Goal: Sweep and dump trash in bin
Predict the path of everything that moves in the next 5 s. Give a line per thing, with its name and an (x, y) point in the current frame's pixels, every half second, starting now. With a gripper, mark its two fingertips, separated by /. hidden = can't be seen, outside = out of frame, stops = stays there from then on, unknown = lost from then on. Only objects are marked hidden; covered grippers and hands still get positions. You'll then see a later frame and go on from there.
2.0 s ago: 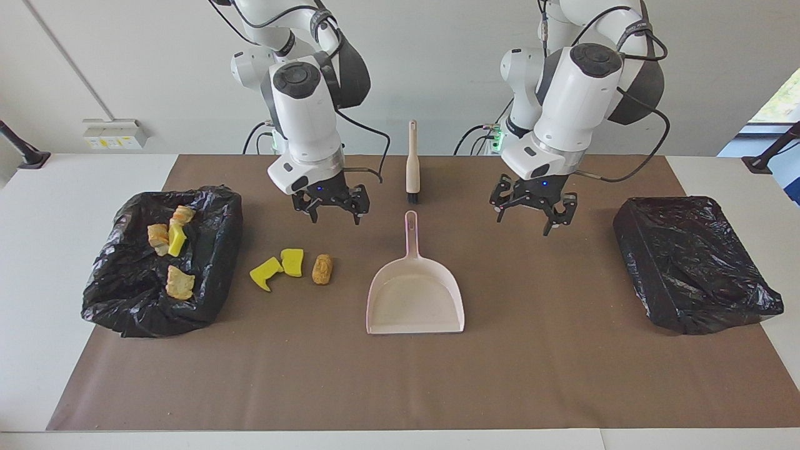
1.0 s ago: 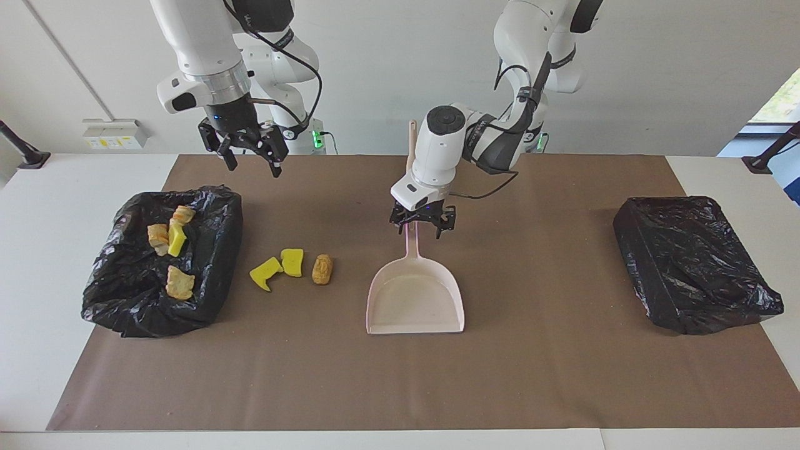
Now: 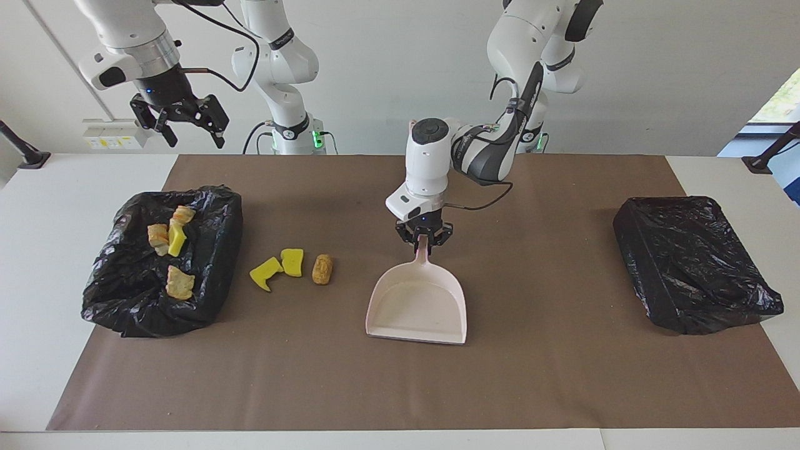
pink dustpan: (418, 296) (431, 306) (450, 307) (457, 299) (455, 294) (448, 287) (447, 280) (439, 270) (431, 261) stops
robot's left gripper: (417, 251)/(429, 252) (445, 258)/(456, 262) (477, 264)/(487, 270) (498, 263)/(505, 271) (497, 260)/(503, 269) (490, 254)/(496, 263) (490, 254)/(496, 263) (488, 253)/(492, 263) (475, 244)/(477, 253) stops
robot's right gripper: (176, 144)/(220, 146) (181, 146)/(225, 146) (178, 147)/(223, 147) (179, 148)/(224, 147) (194, 132)/(238, 130) (278, 147)/(317, 147) (363, 152)/(395, 153) (394, 144)/(423, 147) (398, 143)/(425, 145) (399, 140)/(426, 142) (409, 144)/(417, 144)

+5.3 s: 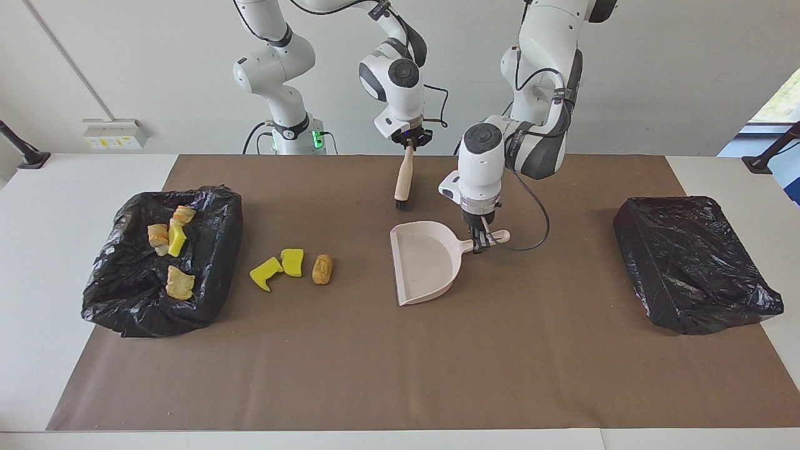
beige hand brush: (405, 172) (371, 174) (325, 184) (279, 223) (262, 248) (287, 249) (327, 239) (333, 237) (318, 246) (334, 248) (350, 240)
curved yellow sponge scrap: (265, 273) (265, 273) (265, 273) (265, 273) (265, 273) (280, 273) (321, 263) (334, 259) (321, 267) (338, 267) (358, 263)
blocky yellow sponge scrap: (292, 261) (292, 261) (292, 261) (292, 261) (292, 261) (304, 258) (346, 253) (372, 251) (374, 252) (374, 252) (390, 242)
golden-brown bread piece: (322, 269) (322, 269) (322, 269) (322, 269) (322, 269) (322, 269) (351, 272) (368, 275) stops
robot's right gripper: (407, 148)/(414, 148) (374, 138)/(383, 139) (320, 150)/(330, 151) (257, 190)/(267, 190) (252, 210)/(262, 210) (277, 213)/(286, 213) (326, 203)/(334, 202) (337, 199)/(347, 198) (301, 209)/(311, 208) (330, 213)/(339, 212) (355, 200)/(364, 199)

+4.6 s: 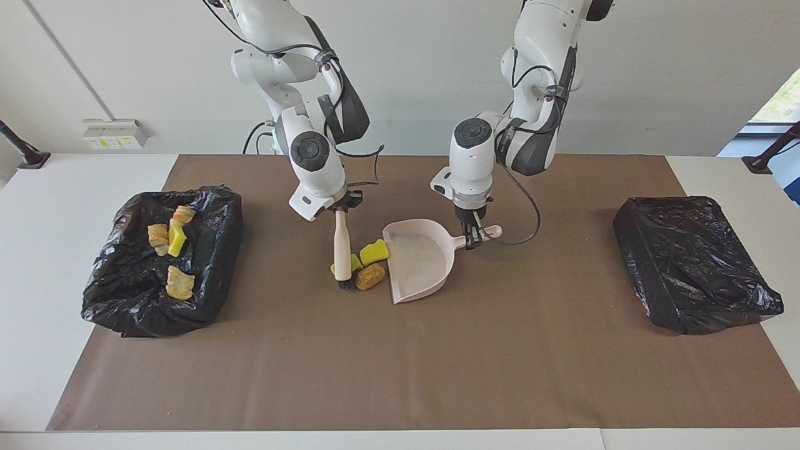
beige hand brush: (341, 246) (352, 238) (321, 236) (332, 241) (375, 235) (387, 230) (351, 255) (346, 278) (382, 251) (379, 247) (345, 234)
curved yellow sponge scrap: (346, 265) (360, 263) (359, 263) (361, 263) (406, 261) (428, 258) (432, 258) stops
blocky yellow sponge scrap: (374, 252) (394, 239) (395, 239) (395, 239) (405, 238) (412, 238) stops
golden-brown bread piece: (370, 276) (374, 275) (374, 275) (375, 275) (384, 289) (369, 290) (367, 289) (367, 289) (413, 266) (421, 270) (421, 270)
robot's right gripper: (338, 210)/(347, 209) (352, 199)/(361, 198) (319, 195)/(328, 194) (320, 204)/(329, 203) (361, 203)/(369, 200) (383, 190)/(392, 188) (334, 220)/(344, 217) (317, 255)/(327, 252) (366, 218)/(374, 214) (360, 216)/(369, 212) (335, 199)/(345, 198)

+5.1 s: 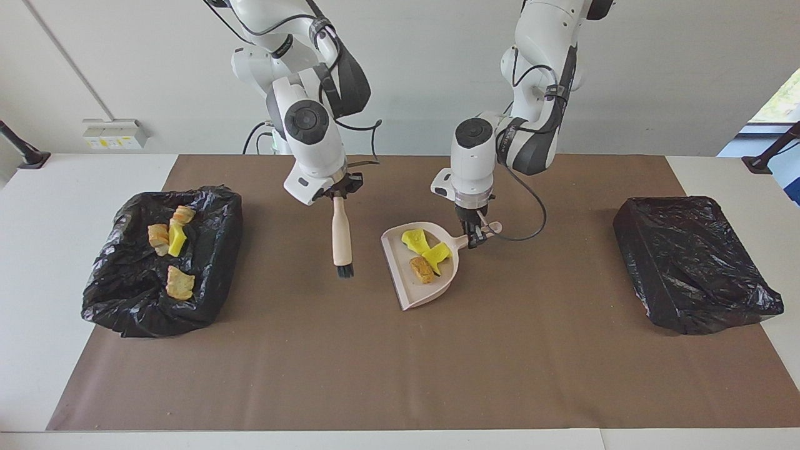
pink dustpan: (425, 261) (425, 261) (432, 265) (482, 266) (562, 245) (643, 227) (700, 212) (734, 212) (750, 210) (761, 206) (766, 202)
beige hand brush: (341, 233) (332, 185) (344, 168) (359, 172) (382, 178) (389, 183) stops
curved yellow sponge scrap: (436, 255) (436, 255) (445, 259) (496, 260) (574, 237) (652, 218) (709, 202) (740, 202) (748, 206) stops
blocky yellow sponge scrap: (415, 240) (415, 240) (422, 245) (469, 245) (544, 224) (618, 207) (672, 194) (702, 194) (711, 196) (718, 198) (718, 198)
golden-brown bread piece: (421, 270) (421, 270) (430, 274) (479, 275) (559, 254) (644, 236) (701, 220) (723, 221) (688, 254) (668, 264) (668, 264)
robot's left gripper: (468, 238)/(472, 247) (468, 238)/(472, 247) (475, 241)/(480, 250) (528, 240)/(534, 249) (611, 215)/(619, 224) (689, 194)/(700, 202) (752, 170)/(765, 177) (788, 167)/outside outside outside outside
robot's right gripper: (333, 196)/(343, 195) (329, 147)/(339, 147) (339, 133)/(348, 133) (354, 139)/(363, 139) (378, 147)/(387, 147) (387, 156)/(395, 156) (388, 159)/(395, 159) (389, 158)/(397, 159) (389, 159)/(397, 159) (382, 159)/(404, 158) (386, 162)/(416, 158)

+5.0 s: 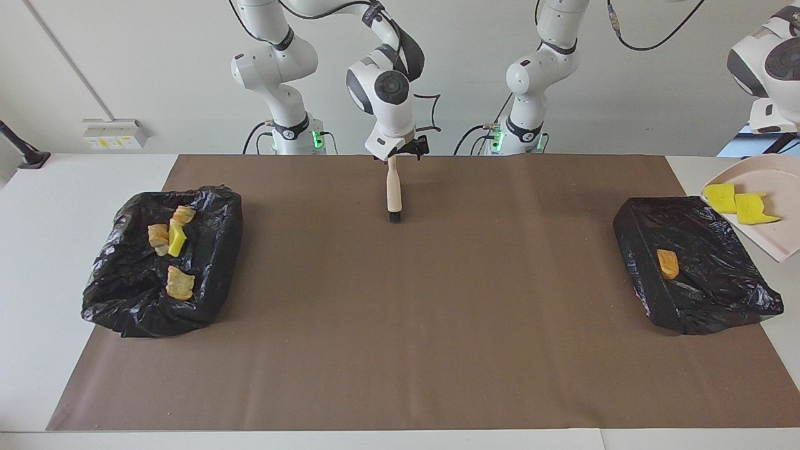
pink dustpan: (766, 202) (765, 193) (758, 189) (686, 218) (601, 239) (510, 264) (447, 293) (424, 302) (410, 305) stops
curved yellow sponge scrap: (752, 209) (715, 223) (699, 240) hidden (699, 240) stops
blocky yellow sponge scrap: (720, 198) (688, 212) (698, 221) hidden (698, 221) stops
robot's left gripper: outside outside outside (737, 170)/(749, 179) (635, 190)/(648, 197) (527, 214)/(540, 219) (450, 245)/(462, 247) (424, 254)/(436, 255) (404, 259)/(415, 260) (401, 260)/(421, 261) (431, 263)/(468, 263)
robot's right gripper: (387, 162)/(417, 158) (359, 170)/(393, 162) (340, 173)/(376, 166) (268, 174)/(309, 169) (208, 158)/(250, 159) (195, 157)/(236, 160) (174, 148)/(218, 153) (170, 145)/(216, 147) (170, 142)/(217, 143) stops

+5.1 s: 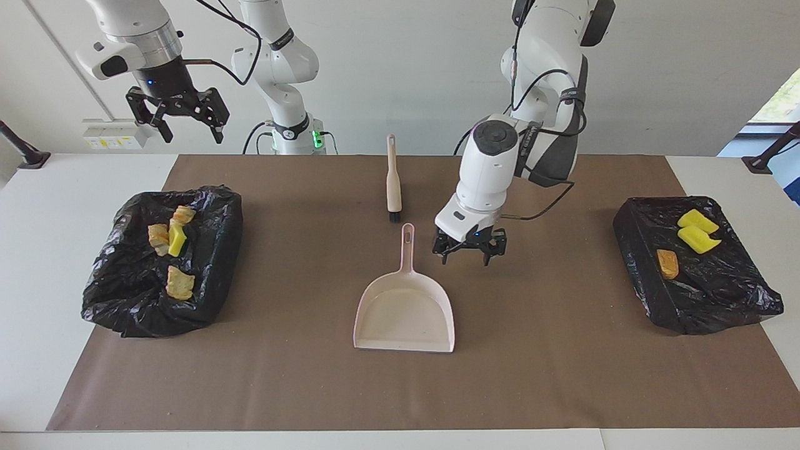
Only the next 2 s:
robot's left gripper: (447, 261)/(485, 262) (527, 232)/(571, 235) (569, 172)/(617, 176) (581, 158)/(628, 163) (598, 152)/(646, 157)

